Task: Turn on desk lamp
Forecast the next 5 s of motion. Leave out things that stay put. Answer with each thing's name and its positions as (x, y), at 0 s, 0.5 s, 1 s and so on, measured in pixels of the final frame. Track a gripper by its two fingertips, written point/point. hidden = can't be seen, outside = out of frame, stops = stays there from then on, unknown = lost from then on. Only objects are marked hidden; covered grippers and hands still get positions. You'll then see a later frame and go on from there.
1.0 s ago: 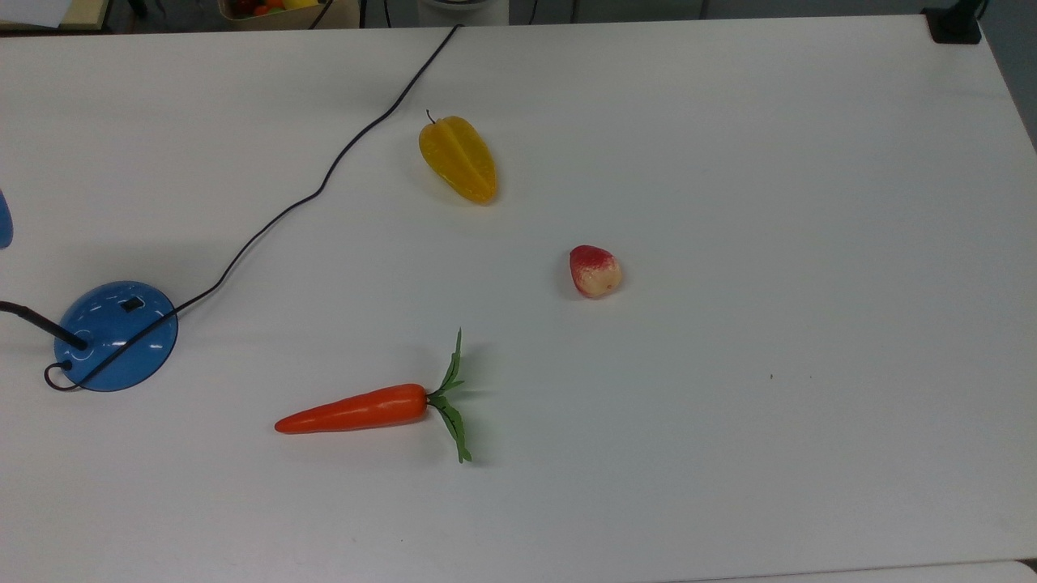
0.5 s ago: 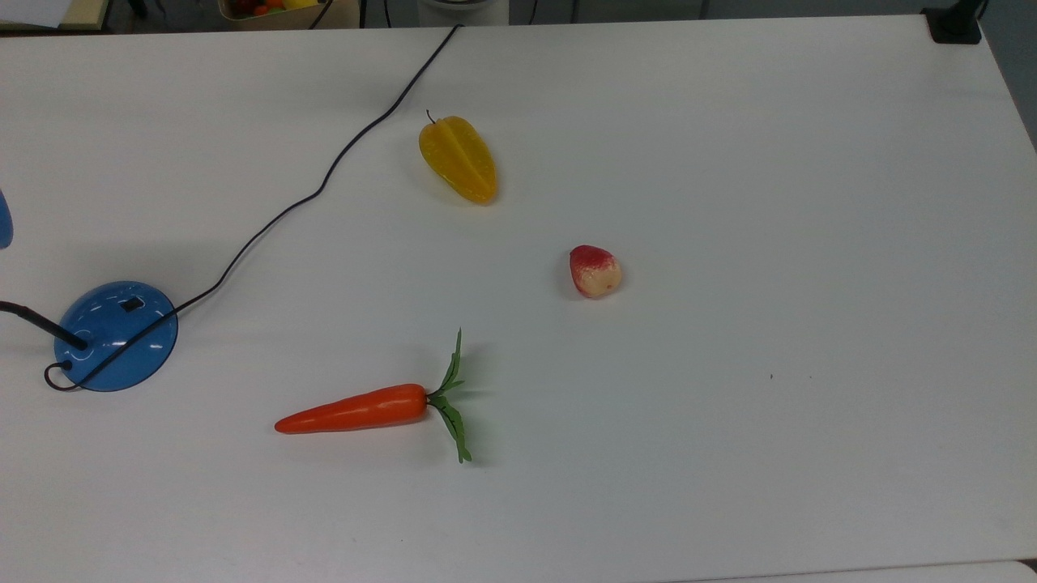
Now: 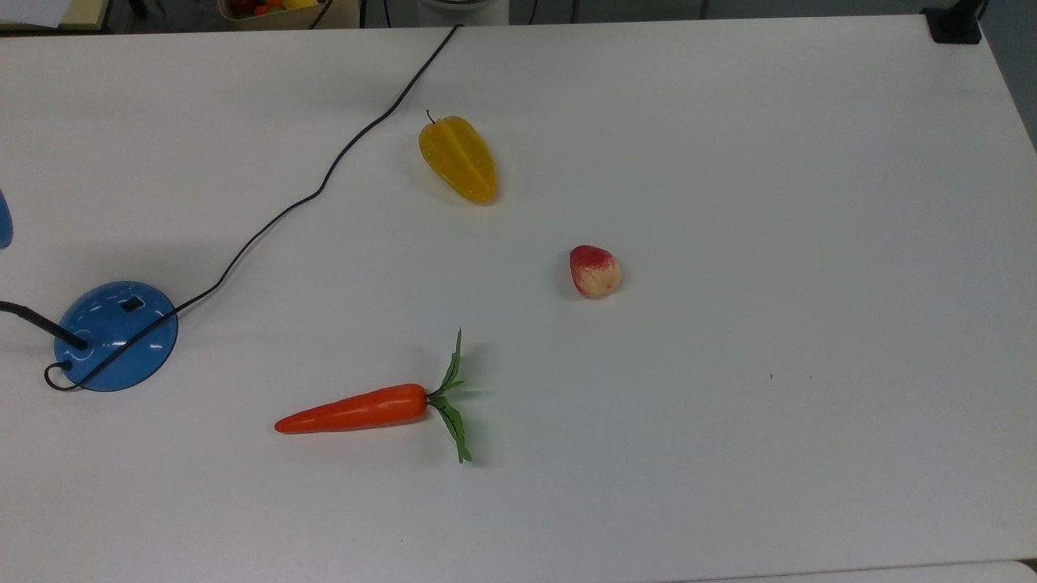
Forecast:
gripper: outside (250, 6)/(310, 10) (252, 30)/(252, 30) (216, 84)/(217, 84) (182, 151)/(182, 151) (165, 222)/(165, 222) (132, 257)/(132, 258) (116, 280)/(116, 280) (117, 291)/(118, 291) (120, 302)/(121, 303) (124, 304)/(124, 305)

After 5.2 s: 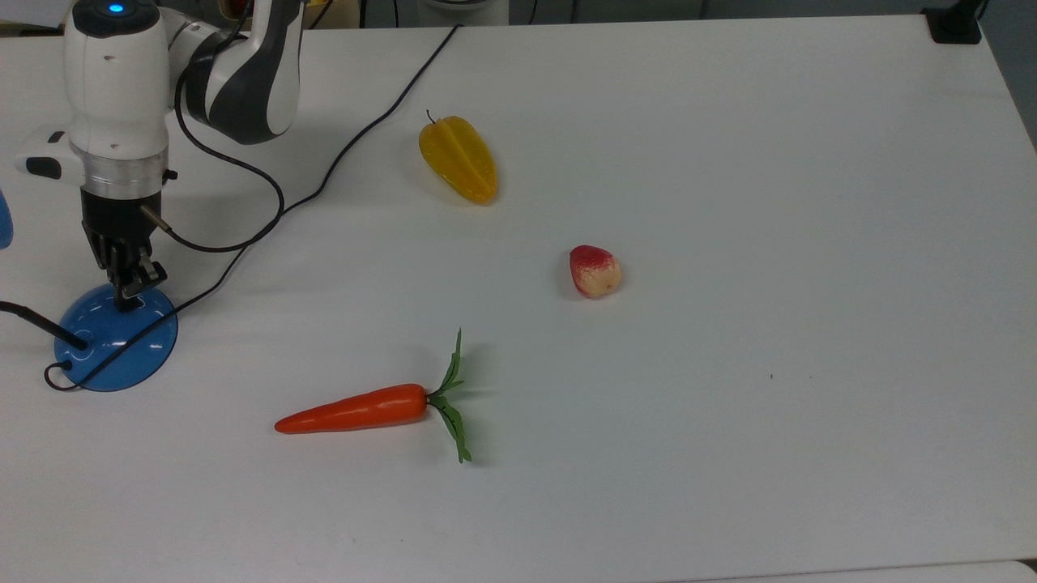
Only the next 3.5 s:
gripper: (126, 306)/(127, 306) (125, 307)/(126, 308) (119, 317)/(120, 317) (106, 276)/(106, 277) (200, 190)/(200, 190) (299, 122)/(301, 122) (315, 60)/(369, 68) (290, 36)/(373, 43)

